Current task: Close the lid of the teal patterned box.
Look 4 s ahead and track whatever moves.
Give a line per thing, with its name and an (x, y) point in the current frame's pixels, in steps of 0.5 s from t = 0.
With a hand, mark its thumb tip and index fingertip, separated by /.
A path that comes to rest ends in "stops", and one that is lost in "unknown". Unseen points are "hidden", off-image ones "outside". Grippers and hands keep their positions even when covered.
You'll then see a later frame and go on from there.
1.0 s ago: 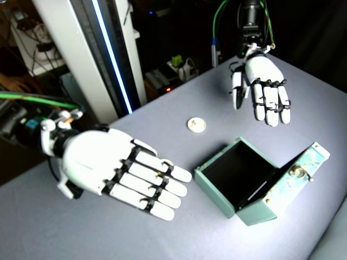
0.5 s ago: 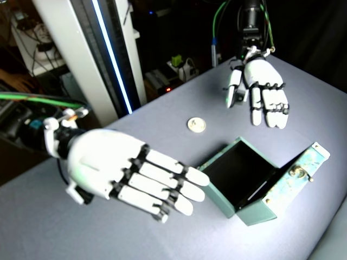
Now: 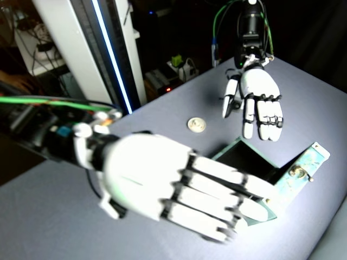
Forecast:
teal patterned box with hinged lid: (259, 181) (259, 181) (259, 181) (257, 180) (254, 177) (248, 174) (246, 172) (246, 172) (241, 172)
left white robot hand: (207, 171)/(277, 194) (253, 164)/(325, 212) (253, 165)/(316, 213) (254, 154)/(314, 192) (246, 146)/(302, 180) (233, 145)/(270, 169) (214, 139)/(247, 161) (190, 131)/(233, 160) (165, 130)/(203, 156)
right white robot hand: (224, 116)/(247, 137) (225, 123)/(250, 145) (222, 125)/(247, 148) (224, 125)/(249, 148) (224, 124)/(249, 145) (223, 121)/(249, 141) (220, 116)/(243, 138) (219, 110)/(242, 131) (219, 99)/(245, 119)

